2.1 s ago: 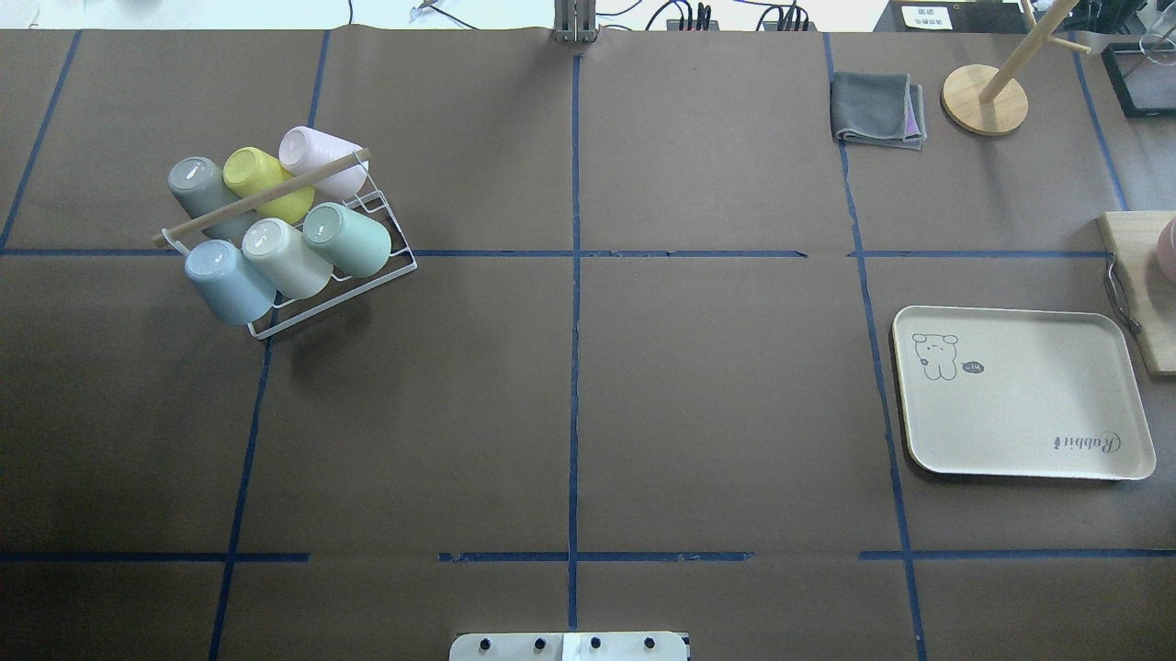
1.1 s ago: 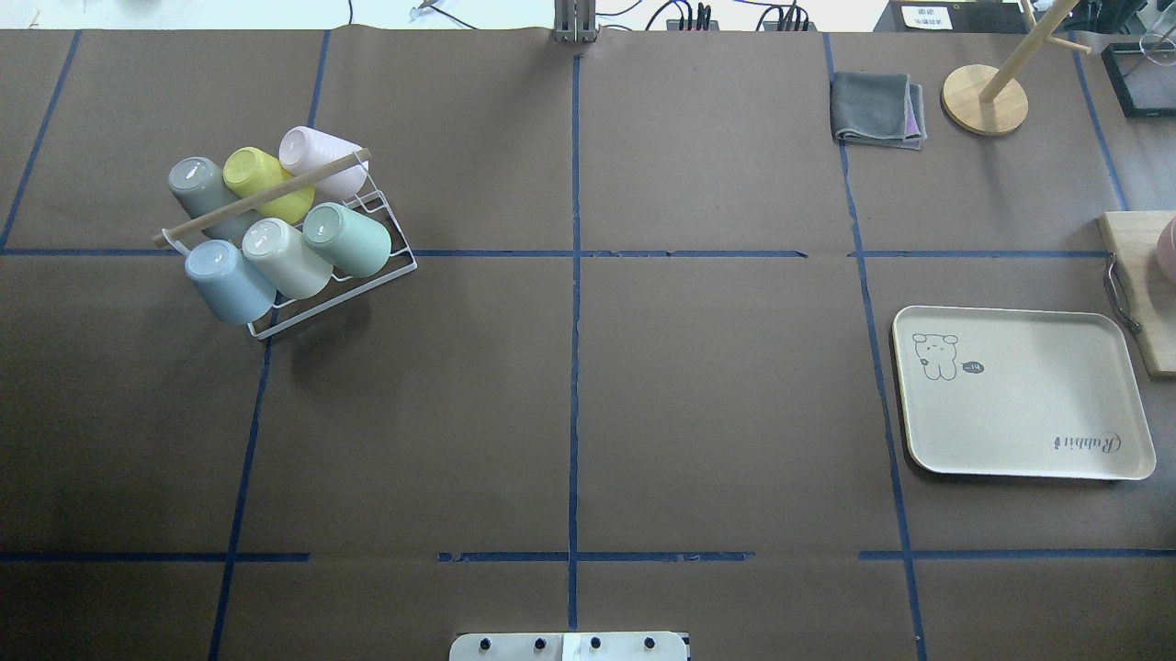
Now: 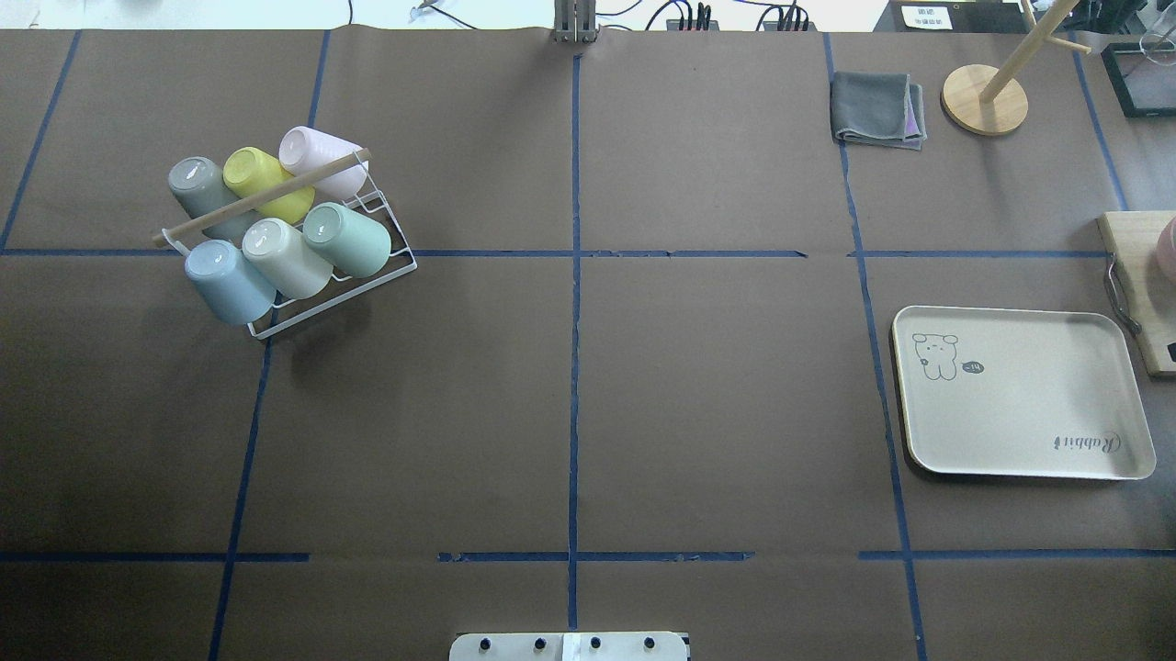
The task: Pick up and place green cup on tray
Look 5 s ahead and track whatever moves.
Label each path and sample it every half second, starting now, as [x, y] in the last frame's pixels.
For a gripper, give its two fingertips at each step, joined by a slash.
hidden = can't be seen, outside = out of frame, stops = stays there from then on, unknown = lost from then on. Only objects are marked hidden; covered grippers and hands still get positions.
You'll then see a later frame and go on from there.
cream rabbit tray: [1022, 393] [1022, 393] [1022, 393] [1022, 393] [1022, 393] [1022, 393] [1021, 394] [991, 391] [893, 362] [743, 356] [659, 363]
robot's right gripper: [1174, 354]/outside [1136, 382]/outside [1119, 388]/outside [1120, 395]/[1168, 394] [1120, 398]/[1159, 397] [1117, 401]/[1154, 401] [1130, 402]/[1135, 402] [1110, 384]/[1113, 384] [1017, 352]/[1020, 352] [851, 351]/[854, 352] [731, 376]/[735, 377]

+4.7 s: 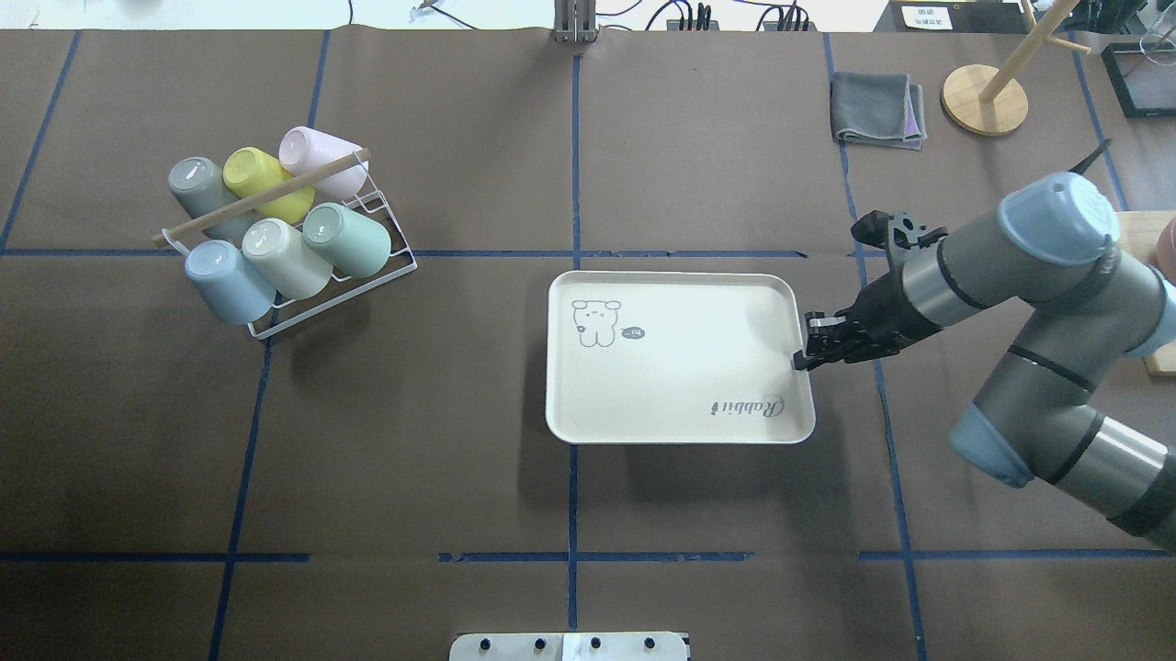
cream rabbit tray: [680, 356] [646, 368] [613, 380] [579, 391] stops
robot's left gripper: outside outside outside outside outside outside outside/[33, 227] [179, 192]/[229, 248] [302, 223]/[344, 289] [355, 218]/[377, 295] [393, 197]/[378, 273]
robot's right gripper: [796, 362]/[799, 363] [712, 383]/[715, 384] [694, 393]/[697, 393] [692, 395]/[695, 396] [682, 380]/[723, 385] [749, 328]/[817, 343] [851, 312]/[919, 323] [902, 319]/[970, 328] [972, 320]/[1042, 327] [1088, 330]/[1161, 328] [1138, 342]/outside

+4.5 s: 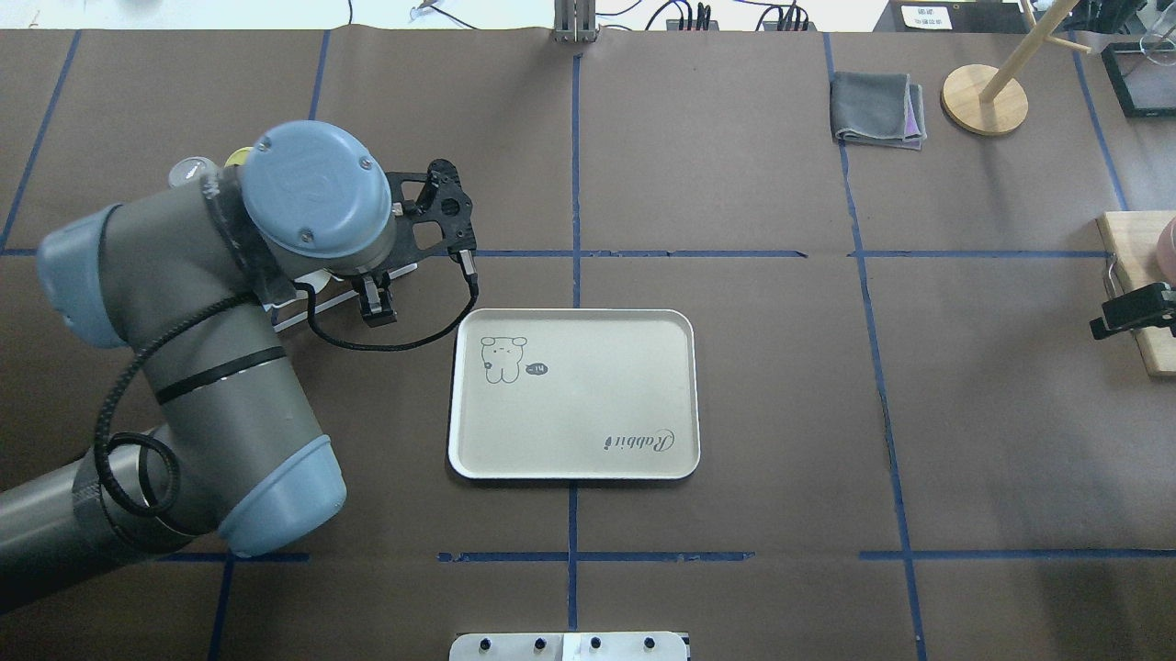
robot's left gripper: [360, 217]/[380, 295] [394, 198]/[376, 274] [390, 213]/[361, 281] [387, 204]/[358, 271] [391, 213]/[361, 278] [390, 217]/[359, 281] [388, 220]/[357, 283] [383, 220]/[352, 282] [375, 213]/[345, 275] stops
robot's right gripper: [1097, 331]/[1169, 329] [1140, 343]/outside [1148, 349]/outside [1150, 351]/outside [1154, 356]/outside [1156, 358]/outside [1156, 360]/outside [1169, 356]/outside stops

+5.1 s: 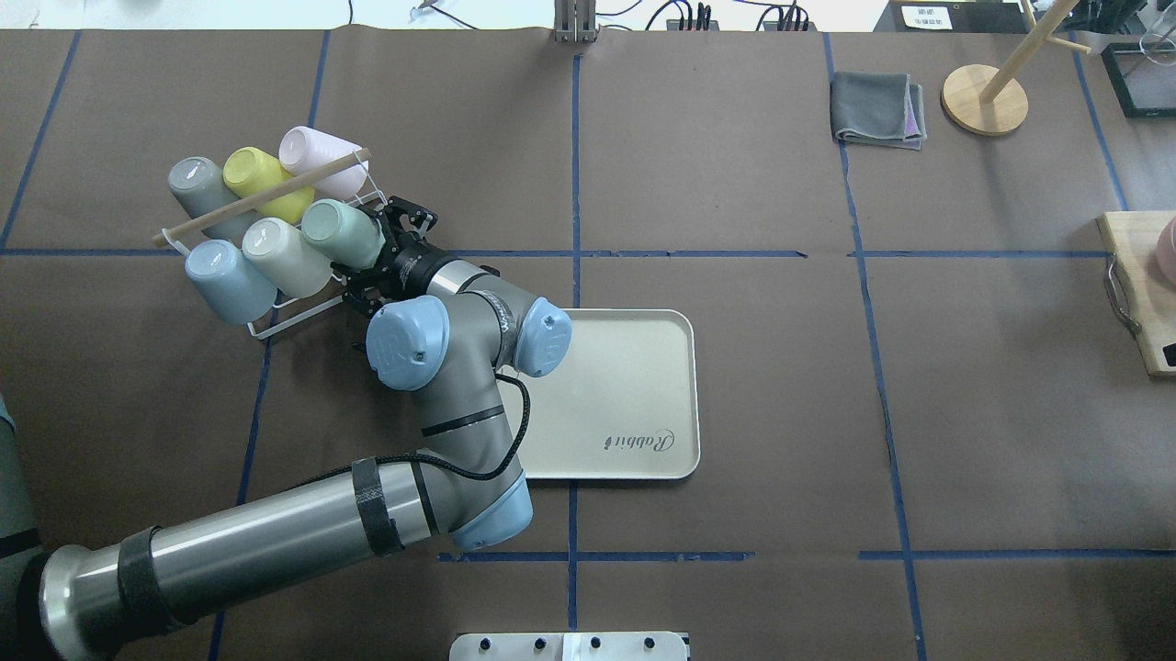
green cup: [344, 235] [325, 224] [323, 219] [358, 225] [394, 232] [461, 240] [563, 253] [571, 298] [577, 335] [578, 353] [590, 358]
robot's left gripper: [364, 212]/[337, 266] [356, 205]/[333, 250] [329, 195]/[305, 244] [327, 178]/[303, 231] [380, 197]/[383, 255] [484, 213]/[515, 257] [549, 233]/[585, 267] [573, 281]/[608, 314] [565, 318]/[601, 350] [562, 337]/[602, 373] [573, 337]/[615, 375]

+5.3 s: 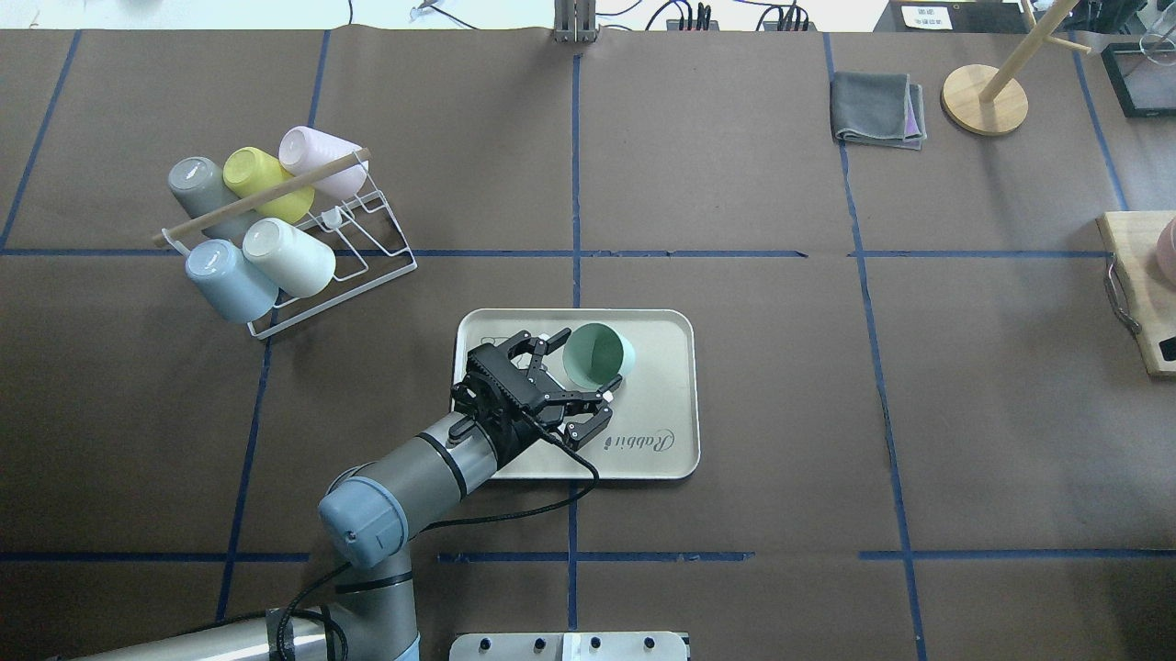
green cup: [599, 356] [625, 347] stops
robot's left gripper: [574, 336]/[618, 377] [573, 335]/[621, 379] [575, 319]/[628, 367] [572, 261]/[631, 313] [498, 184]/[561, 227] [316, 154]/[384, 182] [99, 160]/[172, 176] outside outside outside outside
robot's right gripper: [1166, 352]/outside [1166, 352]/outside [1168, 355]/outside [1169, 355]/outside outside outside outside outside outside outside outside

